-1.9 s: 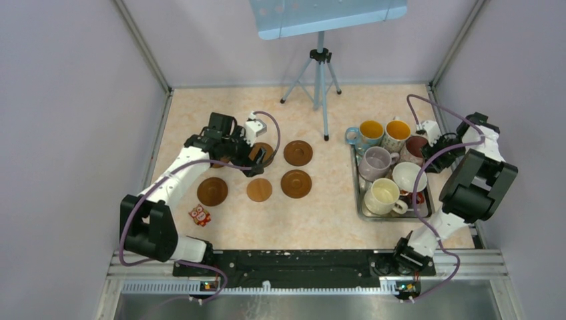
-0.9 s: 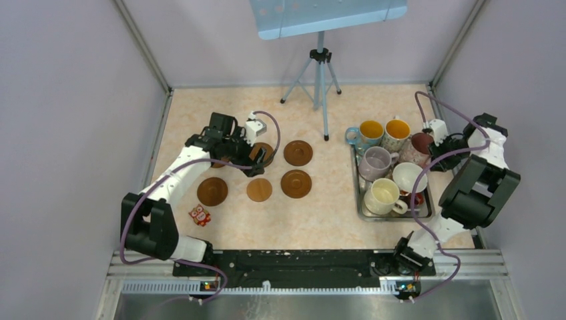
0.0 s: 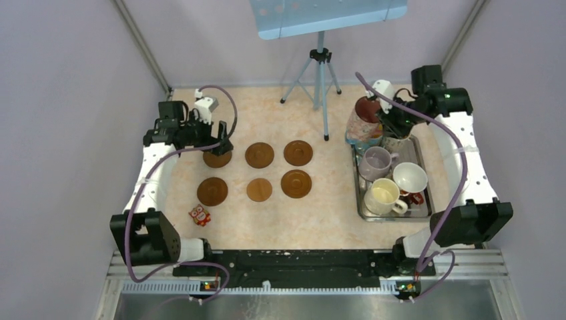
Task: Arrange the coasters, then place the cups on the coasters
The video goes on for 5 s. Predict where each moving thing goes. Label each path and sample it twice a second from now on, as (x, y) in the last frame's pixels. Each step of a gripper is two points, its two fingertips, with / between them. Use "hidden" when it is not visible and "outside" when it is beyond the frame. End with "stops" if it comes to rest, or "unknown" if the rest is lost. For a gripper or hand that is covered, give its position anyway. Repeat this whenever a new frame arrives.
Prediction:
pink mug: (364, 119) (293, 129) (243, 140) (231, 138) (222, 143) (220, 144) (219, 145) (216, 145) (210, 144) stops
robot's left gripper: (214, 139)/(233, 147) (184, 140)/(206, 137) (170, 144)/(190, 135) (167, 145)/(186, 135) (166, 146)/(185, 136) (166, 147)/(184, 136) (166, 146)/(184, 135) (167, 146)/(184, 135) (166, 146)/(184, 135) (167, 144)/(185, 135) (174, 142)/(190, 138)
robot's right gripper: (384, 134)/(386, 130) (313, 139)/(315, 136) (262, 149)/(264, 146) (247, 146)/(249, 143) (239, 155)/(241, 152) (236, 153)/(238, 150) (236, 156)/(237, 152) (233, 155)/(235, 152) (228, 153)/(231, 149) (229, 159)/(234, 149) (240, 151)/(246, 140)

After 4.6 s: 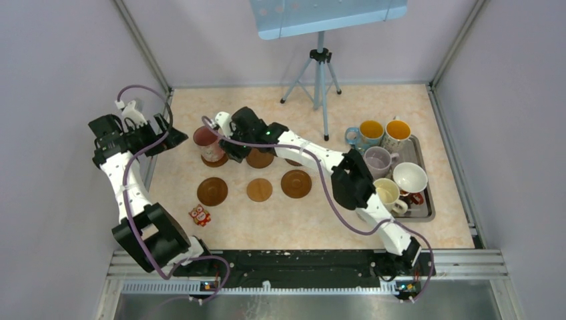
white patterned mug with orange inside: (395, 135) (395, 135) (395, 135) (395, 135) (395, 135) (395, 135) (396, 136) (399, 140) (401, 146) stops
robot's left gripper: (168, 143)/(186, 136) (178, 144)/(194, 141) (185, 144)/(201, 143) stops
robot's right gripper: (229, 158)/(234, 147) (255, 147)/(262, 137) (333, 128)/(343, 122) (411, 119)/(421, 114) (393, 109)/(401, 106) (386, 116)/(393, 112) (394, 119)/(400, 116) (405, 126)/(411, 122) (411, 138)/(418, 134) (419, 142)/(427, 135) (418, 157)/(423, 146)

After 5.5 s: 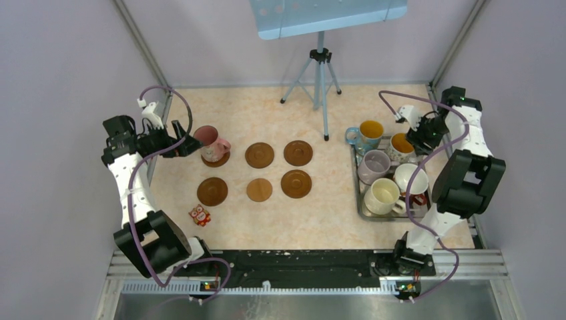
robot's right gripper: (417, 154)/(422, 143) (416, 155)/(419, 148) (418, 152)/(420, 149) (418, 150)/(421, 147) (419, 146)/(422, 143) (419, 151)/(423, 146) (417, 155)/(422, 149) (411, 157)/(413, 154) (410, 153)/(412, 151) (418, 147)/(421, 145) (414, 154)/(422, 149)

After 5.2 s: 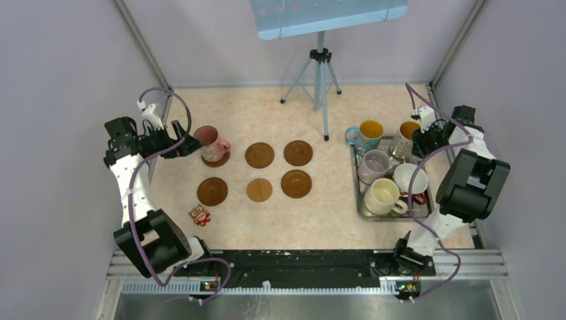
white patterned mug with orange inside: (405, 141) (405, 139) (404, 136) (376, 131) (339, 125) (293, 129) (261, 138) (257, 141) stops
robot's right gripper: (413, 153)/(420, 148) (411, 155)/(414, 154) (413, 148)/(416, 146) (415, 137)/(418, 135) (385, 118)/(388, 115) (307, 137)/(309, 134) (272, 146)/(274, 143) (267, 150)/(270, 147) (267, 154)/(269, 151) (260, 151)/(266, 146) (262, 156)/(268, 150)

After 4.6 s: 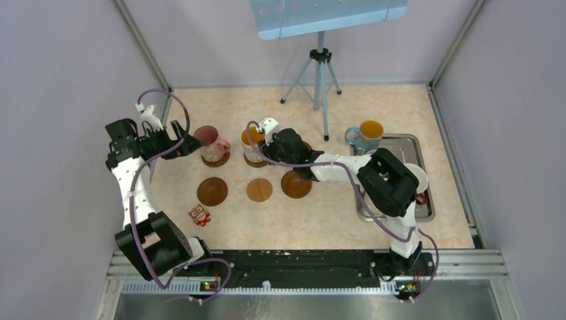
robot's right gripper: (260, 151)/(266, 146) (263, 156)/(269, 151) (269, 154)/(275, 148) (270, 155)/(279, 146) (278, 151)/(286, 143) (290, 162)/(294, 159) (292, 166)/(292, 165) (292, 167)/(292, 167) (292, 169)/(293, 169) (296, 173)/(296, 172) (308, 136)/(316, 131)

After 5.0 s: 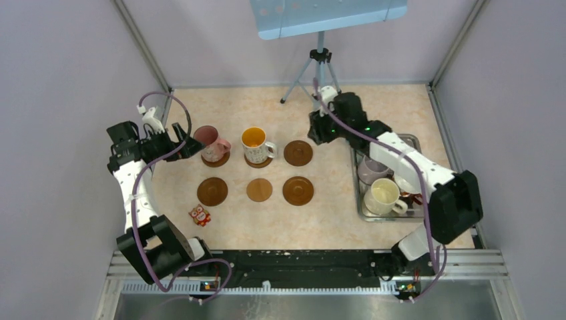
blue mug with orange inside: (367, 135) (367, 135) (371, 136) (376, 136) (385, 138) (389, 138) (388, 134) (385, 128) (374, 98) (329, 110) (304, 128)
robot's right gripper: (309, 135)/(317, 130) (334, 134)/(348, 134) (340, 138)/(356, 140) (358, 137)/(374, 141) (376, 139)/(393, 142) (384, 142)/(396, 143) (391, 148)/(395, 148) (392, 142)/(396, 141) (377, 114)/(381, 113) (324, 128)/(327, 126) (311, 142)/(314, 140)

